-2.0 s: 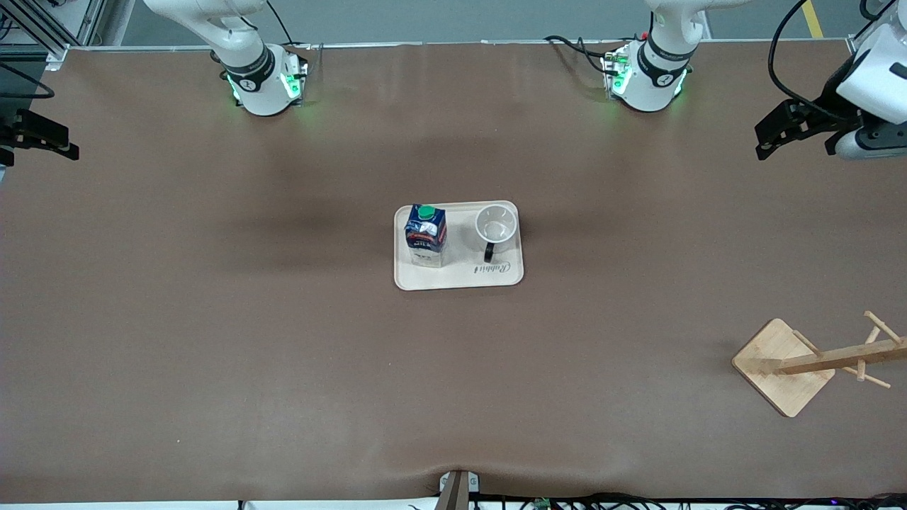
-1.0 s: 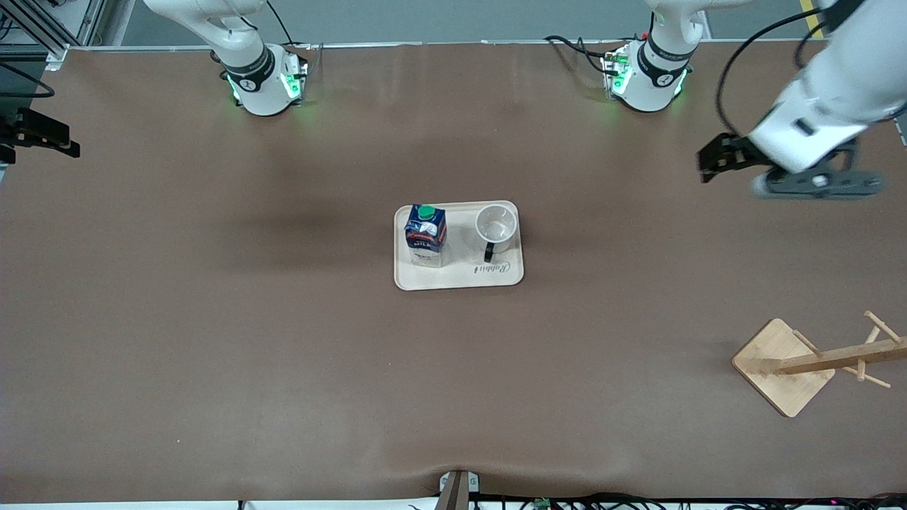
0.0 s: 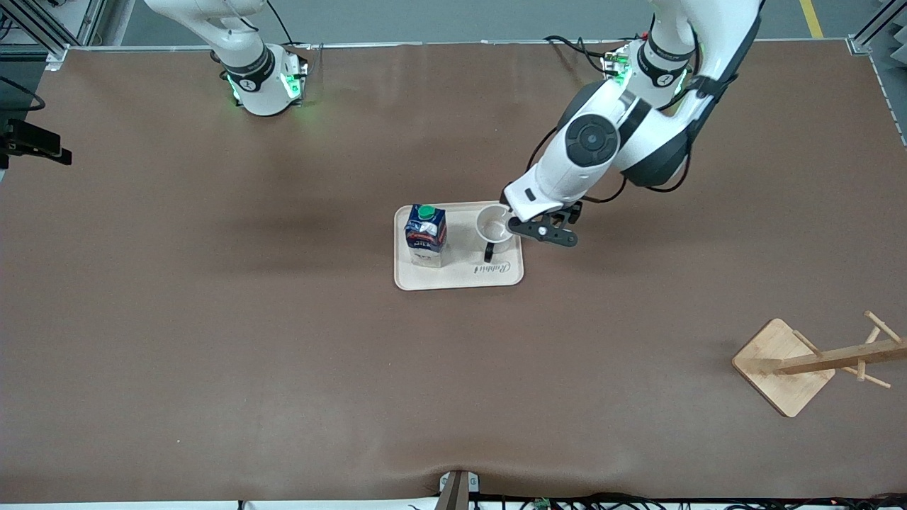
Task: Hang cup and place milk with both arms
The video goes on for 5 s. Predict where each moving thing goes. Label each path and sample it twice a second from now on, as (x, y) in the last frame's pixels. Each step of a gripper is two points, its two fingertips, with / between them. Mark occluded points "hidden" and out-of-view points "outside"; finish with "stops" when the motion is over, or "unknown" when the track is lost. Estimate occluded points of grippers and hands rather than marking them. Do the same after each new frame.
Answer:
white smiley mug with black handle: (496, 228) (496, 228) (496, 228) (513, 243) (598, 251) (708, 243) (810, 246) (845, 259) (857, 275) (869, 291) (868, 303)
blue and white milk carton: (427, 235) (427, 235) (427, 235) (427, 235) (427, 235) (427, 235) (427, 235) (427, 235) (427, 235) (427, 235) (394, 237)
robot's left gripper: (513, 208)/(553, 219) (499, 223)/(531, 231) (506, 231)/(513, 233) (521, 246)/(524, 246) (620, 255)/(624, 255) (743, 247)/(746, 248) (849, 250)/(853, 251) (882, 269)/(885, 270) (898, 286)/(902, 288) outside (898, 306)/outside
robot's right gripper: (9, 162)/(68, 159) (7, 163)/(66, 159) (7, 163)/(65, 160) (17, 178)/(74, 175) (21, 209)/(79, 205) (41, 228)/(96, 224) (113, 229)/(160, 227) (308, 222)/(352, 232) (385, 220)/(423, 238) (406, 209)/(444, 226) (405, 223)/(435, 233)

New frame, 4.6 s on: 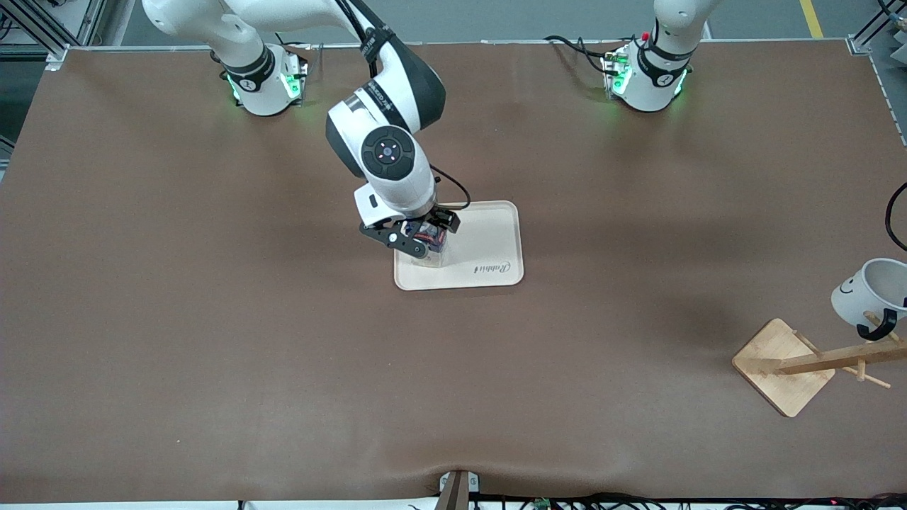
white smiley mug with black handle: (873, 296) (865, 306) (858, 316) (850, 326) (849, 328) (850, 327) (851, 324) (849, 328) stops
blue and white milk carton: (427, 235) (380, 238) (333, 240) (284, 243) (193, 253) (167, 255) (178, 254) (181, 252) (183, 249) stops
robot's left gripper: outside (892, 304)/outside (879, 282)/outside (868, 252)/outside (851, 224)/outside (822, 213)/(888, 214) (806, 170)/(872, 169) (776, 183)/(840, 185) (750, 200)/(811, 205) (745, 201)/(806, 207) (758, 204)/(819, 205)
robot's right gripper: (407, 211)/(445, 227) (408, 224)/(434, 233) (365, 228)/(388, 241) (246, 238)/(270, 248) (122, 257)/(147, 261) (134, 256)/(158, 259) (141, 254)/(164, 256) (137, 252)/(168, 256) (132, 251)/(173, 255) (128, 250)/(169, 255) (78, 244)/(126, 249)

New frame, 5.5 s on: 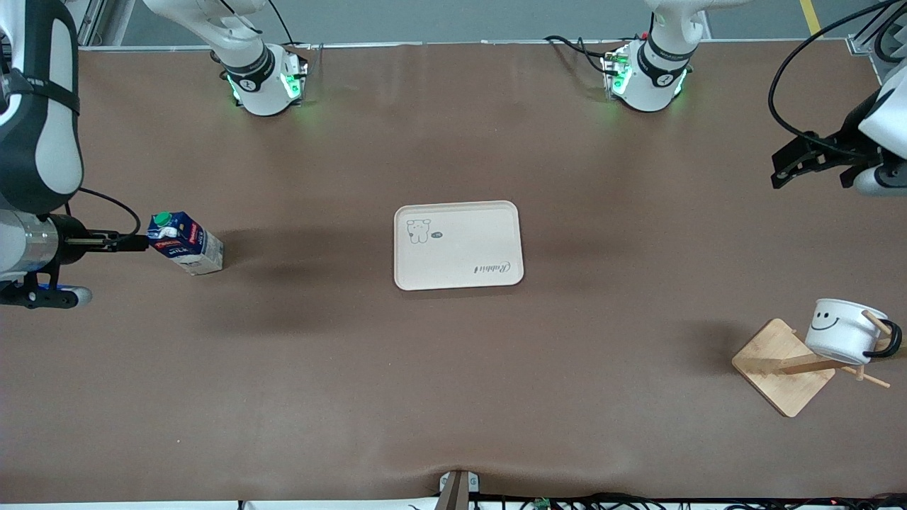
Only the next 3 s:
robot's left gripper: (776, 184)/(840, 183) (770, 166)/(832, 164) (773, 154)/(836, 152) (780, 153)/(842, 150) (790, 147)/(852, 142) (784, 146)/(847, 143) (773, 151)/(836, 149)
robot's right gripper: (94, 238)/(144, 242) (64, 227)/(121, 231) outside/(52, 175) (2, 152)/(59, 159) outside/(50, 160) stops

